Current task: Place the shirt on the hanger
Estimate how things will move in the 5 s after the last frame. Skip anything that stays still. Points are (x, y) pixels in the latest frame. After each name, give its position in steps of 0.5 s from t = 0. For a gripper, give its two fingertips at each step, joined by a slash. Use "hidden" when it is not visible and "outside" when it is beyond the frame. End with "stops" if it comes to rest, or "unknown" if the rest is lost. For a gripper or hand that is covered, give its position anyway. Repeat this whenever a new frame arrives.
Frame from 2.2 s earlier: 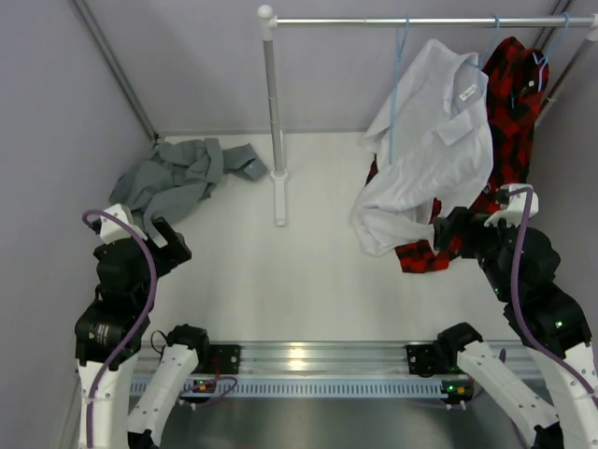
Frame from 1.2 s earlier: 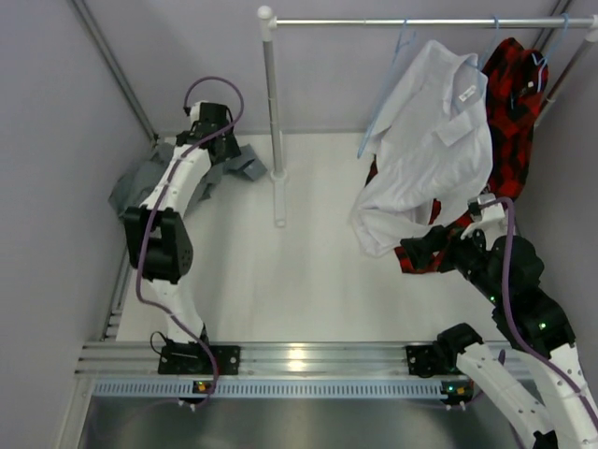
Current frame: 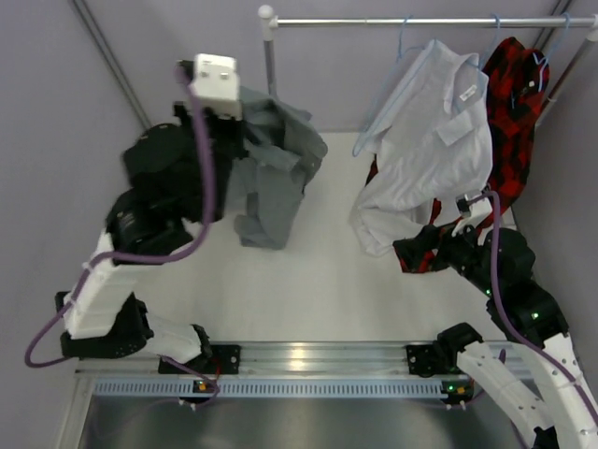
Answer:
grey button-up shirt: (269, 163) (307, 277) (320, 306) (320, 307) (320, 305) (316, 275) (312, 268) (307, 298) (298, 295) (289, 297) (296, 284)
robot's left gripper: (223, 100)/(223, 100) (244, 181)/(244, 181) (262, 223)/(262, 223) (280, 229)/(280, 229) (265, 221)/(265, 221) (229, 155)/(229, 155) (273, 202)/(273, 202) (225, 251)/(225, 251) (201, 262)/(201, 262) (195, 264)/(195, 264) (177, 246)/(177, 246)
robot's right gripper: (395, 240)/(426, 231) (377, 249)/(399, 229) (326, 283)/(335, 259) (297, 275)/(313, 254) (290, 257)/(291, 256) (343, 165)/(344, 164) (313, 248)/(314, 247) (279, 322)/(290, 306) (302, 244)/(325, 235) (279, 272)/(279, 272) (343, 216)/(343, 216)

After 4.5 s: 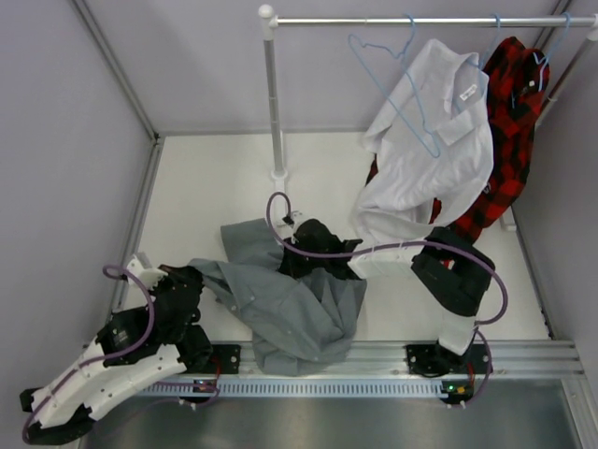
grey button-up shirt: (288, 297) (297, 283) (315, 267) (325, 271) (325, 273) (326, 274) (327, 273) (327, 271) (327, 271) (328, 270) (328, 266)
robot's left gripper: (195, 264)/(195, 264) (178, 242)/(178, 242) (251, 177)/(251, 177) (302, 214)/(302, 214) (317, 221)/(317, 221) (317, 230)/(317, 230) (288, 212)/(318, 214) (294, 232)/(321, 235) (298, 241)/(312, 242) (300, 238)/(300, 238) (315, 186)/(315, 186)
robot's right gripper: (280, 271)/(281, 271) (352, 216)/(352, 216) (419, 239)/(419, 239) (402, 275)/(406, 276) (342, 259)/(367, 248) (329, 243)/(338, 239) (341, 233)/(342, 233) (345, 221)/(346, 221) (346, 231)/(346, 231) (348, 233)/(348, 233) (358, 216)/(358, 216)

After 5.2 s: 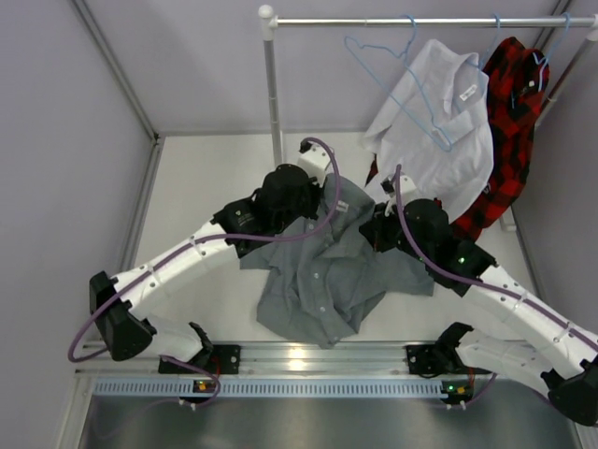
grey button-up shirt: (328, 263) (328, 273) (329, 276) (331, 274) stops
robot's left gripper: (320, 191)/(320, 191) (332, 225)/(332, 225) (321, 231)/(321, 231) (319, 226)/(319, 226) (305, 217)/(326, 226) (305, 238)/(325, 247) (314, 241)/(319, 243) (312, 233)/(312, 233) (305, 247)/(305, 247) (300, 250)/(300, 250) (288, 245)/(288, 245)
robot's right gripper: (361, 228)/(362, 227) (360, 252)/(370, 248) (346, 226)/(365, 211) (338, 233)/(345, 222) (346, 226)/(347, 226) (350, 221)/(350, 221) (348, 223)/(348, 222) (348, 223)/(349, 222) (351, 220)/(352, 220) (350, 224)/(354, 222) (364, 179)/(394, 164)

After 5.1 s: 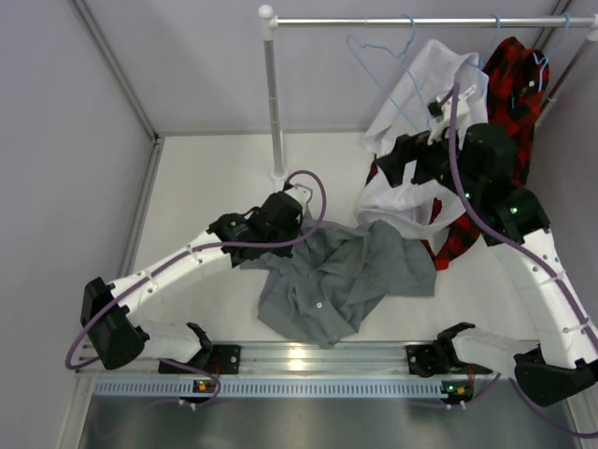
light blue wire hanger: (400, 82) (399, 82) (399, 82) (400, 82) (399, 78) (399, 72) (405, 69) (401, 120) (382, 211) (377, 237) (362, 234)
robot's left gripper: (288, 244)/(288, 244) (286, 248)/(286, 248) (288, 251)/(288, 251) (288, 251)/(288, 251) (287, 252)/(287, 252) (285, 251)/(285, 251) (284, 248)/(284, 248) (283, 234)/(283, 234) (289, 220)/(289, 220) (303, 214)/(303, 214) (309, 219)/(309, 219)
robot's right gripper: (379, 159)/(412, 146) (414, 114)/(443, 106) (415, 120)/(423, 117) (416, 119)/(417, 118) (411, 117)/(411, 117) (411, 101)/(411, 101) (419, 92)/(420, 92) (423, 163)/(423, 163) (408, 250)/(408, 250) (403, 267)/(404, 267) (382, 261)/(382, 260)

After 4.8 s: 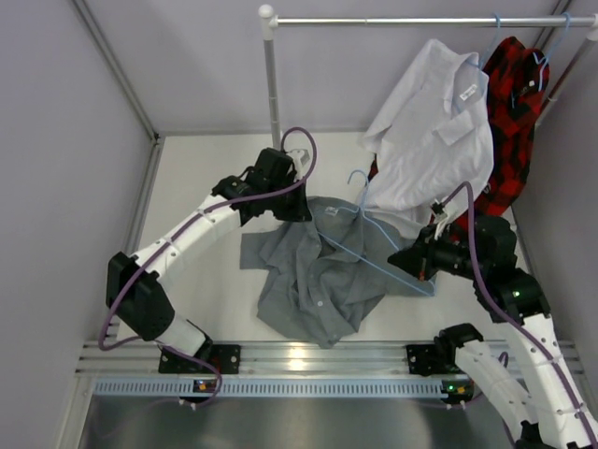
grey button-up shirt: (329, 265) (323, 264) (315, 261) (311, 259) (309, 258) (306, 255) (304, 253) (302, 246) (300, 241) (308, 229) (308, 239)
light blue wire hanger: (367, 235) (352, 232) (342, 226) (330, 224) (323, 223) (317, 221) (311, 218) (315, 215) (318, 216) (343, 214) (335, 225)
robot's left gripper: (310, 218)/(310, 218) (307, 218)/(307, 218) (306, 216)/(306, 216) (303, 210)/(303, 210) (304, 206)/(304, 206) (297, 210)/(297, 210) (305, 216)/(305, 216) (296, 204)/(312, 217) (277, 169)/(307, 202) (296, 144)/(308, 186) (302, 169)/(299, 221)
robot's right gripper: (388, 258)/(388, 258) (378, 257)/(378, 257) (363, 242)/(363, 242) (348, 256)/(349, 255) (343, 248)/(343, 247) (335, 247)/(335, 246) (328, 245)/(328, 245) (332, 242)/(332, 242) (335, 244)/(335, 243) (363, 244)/(363, 244) (354, 256)/(355, 256)

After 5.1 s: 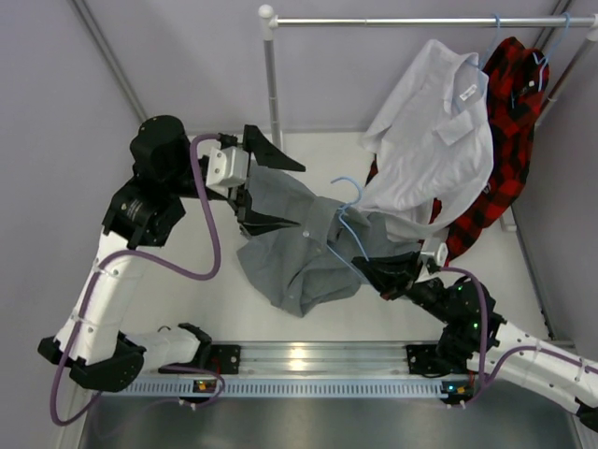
grey button-up shirt: (308, 241) (310, 253) (311, 257) (311, 258) (312, 259) (303, 264) (293, 256) (289, 256) (291, 256) (296, 255) (302, 251)
light blue wire hanger: (333, 227) (322, 241) (319, 242) (318, 242) (318, 243) (314, 250) (294, 210) (292, 209) (292, 210) stops
robot's left gripper: (305, 169)/(301, 221) (323, 189)/(315, 229) (322, 211)/(316, 241) (316, 210)/(312, 242) (310, 221)/(309, 237) (306, 233)/(306, 234) (281, 203)/(281, 204) (278, 206)/(279, 207) (278, 203)/(279, 203) (274, 205)/(275, 205) (273, 210)/(273, 211)
robot's right gripper: (353, 258)/(353, 258) (348, 270)/(348, 269) (347, 270)/(347, 270) (348, 271)/(349, 270) (349, 270)/(349, 270) (348, 265)/(348, 262) (356, 254)/(380, 233) (336, 249)/(348, 243) (326, 242)/(329, 240) (349, 226)/(350, 226) (374, 195)/(374, 195)

